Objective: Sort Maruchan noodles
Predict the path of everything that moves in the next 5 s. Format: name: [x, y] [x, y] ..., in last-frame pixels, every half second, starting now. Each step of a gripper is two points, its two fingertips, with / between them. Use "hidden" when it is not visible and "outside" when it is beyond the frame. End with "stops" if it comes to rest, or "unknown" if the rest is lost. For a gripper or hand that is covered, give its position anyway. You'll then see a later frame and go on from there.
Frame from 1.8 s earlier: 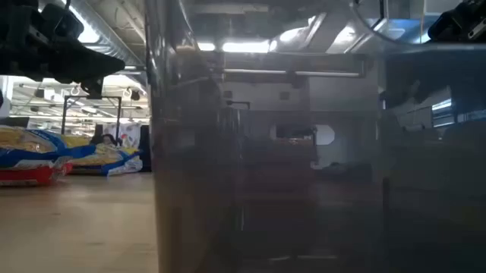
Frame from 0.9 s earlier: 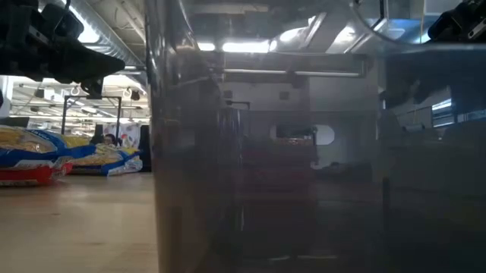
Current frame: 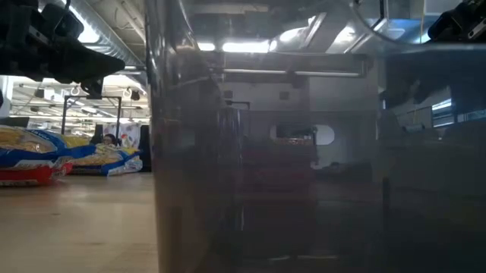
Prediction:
red and yellow Maruchan packet: [278, 151] [278, 151] [278, 151] [278, 151] [278, 151] [278, 151] [278, 151] [278, 151] [278, 151] [279, 150] [274, 138]
left gripper: [125, 63]/[121, 67] [123, 24]/[121, 28] [133, 31]/[131, 36] [155, 39]/[153, 44] [187, 65]/[184, 71] [200, 114]/[195, 121] [207, 117]/[200, 132] [214, 130]/[203, 152] [241, 133]/[229, 157] [247, 143]/[242, 152] [245, 125]/[240, 133]
right gripper: [379, 95]/[382, 100] [379, 95]/[382, 100] [379, 94]/[382, 99] [375, 82]/[378, 88] [366, 74]/[369, 79] [361, 80]/[364, 85] [361, 78]/[360, 89] [353, 86]/[352, 104] [322, 89]/[321, 105] [311, 107]/[317, 110] [313, 84]/[315, 96]

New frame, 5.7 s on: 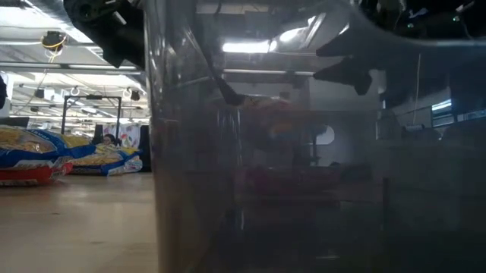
red and yellow Maruchan packet: [267, 121] [273, 119] [279, 115] [280, 111] [280, 110] [276, 109] [265, 105] [257, 99] [254, 95] [252, 90] [253, 83]
left gripper: [243, 99]/[238, 105] [245, 96]/[239, 103] [248, 89]/[242, 96] [249, 85]/[243, 93] [255, 65]/[249, 80] [252, 61]/[235, 76] [252, 70]/[222, 80] [252, 76]/[223, 82] [250, 80]/[232, 83] [250, 81]/[241, 83] [251, 79]/[243, 82]
right gripper: [316, 53]/[313, 76] [311, 96]/[330, 110] [297, 100]/[319, 111] [290, 101]/[300, 107] [287, 102]/[292, 106] [284, 101]/[289, 105] [274, 95]/[279, 100] [266, 89]/[270, 94] [261, 84]/[266, 89] [270, 81]/[276, 84] [299, 82]/[304, 81]

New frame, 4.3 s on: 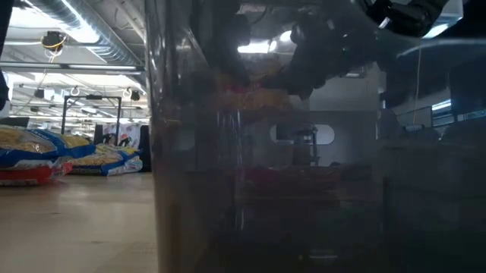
red and yellow Maruchan packet: [251, 93] [253, 86] [254, 80] [250, 99] [245, 119] [245, 134] [251, 144] [255, 151] stops
left gripper: [249, 82]/[240, 84] [250, 80]/[242, 82] [251, 77]/[244, 80] [249, 91]/[241, 94] [246, 105]/[239, 107] [246, 117]/[237, 119] [248, 125]/[236, 127] [250, 125]/[234, 126] [252, 113]/[232, 112] [255, 103]/[227, 100] [266, 98]/[211, 97]
right gripper: [259, 81]/[264, 86] [287, 82]/[293, 82] [316, 82]/[321, 79] [319, 87]/[323, 88] [322, 92]/[324, 98] [323, 95]/[325, 103] [323, 95]/[325, 103] [323, 97]/[325, 105] [323, 102]/[325, 108] [324, 104]/[326, 111] [336, 97]/[336, 105]

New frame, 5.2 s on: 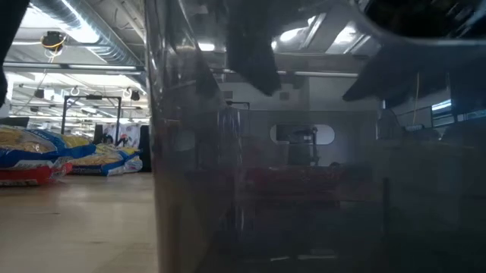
translucent gray plastic bin: [319, 136] [319, 136] [319, 136] [319, 136] [319, 136] [319, 136] [319, 136] [319, 136] [319, 136] [321, 136] [308, 136]
left gripper: [272, 96]/[207, 96] [247, 30]/[199, 32] outside outside outside outside [384, 32]/[368, 36] [412, 78]/[385, 82] [436, 135]/[402, 138] [430, 160]/[402, 162] [423, 173]/[399, 174]
right gripper: [342, 97]/[347, 100] [411, 55]/[417, 60] outside outside outside outside outside outside outside outside outside

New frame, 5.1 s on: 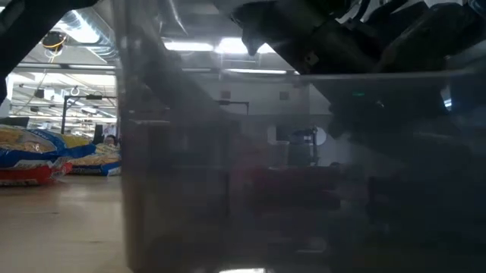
translucent gray plastic bin: [305, 136] [299, 132] [292, 134] [290, 136] [288, 136] [282, 136] stops
blue and yellow Maruchan packet: hidden hidden hidden hidden hidden [447, 95] [427, 58] [395, 21] [349, 14] [339, 10] [330, 6]
left gripper: [421, 174]/[399, 176] [418, 176]/[395, 178] [412, 177]/[390, 179] [399, 170]/[379, 173] [374, 135]/[357, 137] [347, 62]/[329, 68] [329, 11]/[311, 20] [301, 14]/[283, 15] [267, 4]/[234, 24] [292, 15]/[243, 39] [278, 19]/[242, 39]
right gripper: outside outside outside outside outside [460, 85]/[464, 95] [446, 46]/[450, 55] [421, 14]/[425, 24] [381, 4]/[385, 13] [371, 2]/[374, 9] outside

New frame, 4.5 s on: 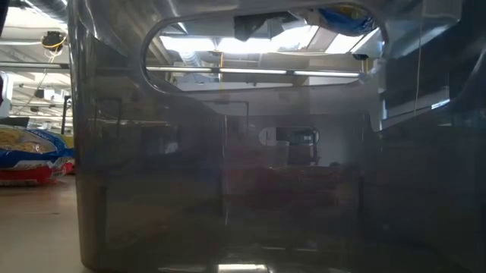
translucent gray plastic bin: [280, 136] [280, 136] [280, 136] [280, 136] [280, 136] [280, 135] [274, 134] [267, 133] [267, 133] [271, 134] [278, 134]
blue and yellow Maruchan packet: [339, 10] [330, 6] [321, 3] [285, 6] [281, 32] [279, 80] [267, 122] [261, 136] [261, 137] [264, 137] [267, 137]
left gripper: [292, 15]/[243, 39] [278, 19]/[242, 39] [263, 23]/[242, 39] outside [269, 27]/[258, 26] [265, 63]/[256, 60] [256, 112]/[249, 104] [248, 130]/[242, 121] [259, 115]/[246, 106] [274, 80]/[259, 73] [269, 55]/[264, 52]
right gripper: [371, 2]/[374, 9] outside outside outside [437, 21]/[443, 32] [434, 24]/[440, 41] [430, 28]/[436, 51] stops

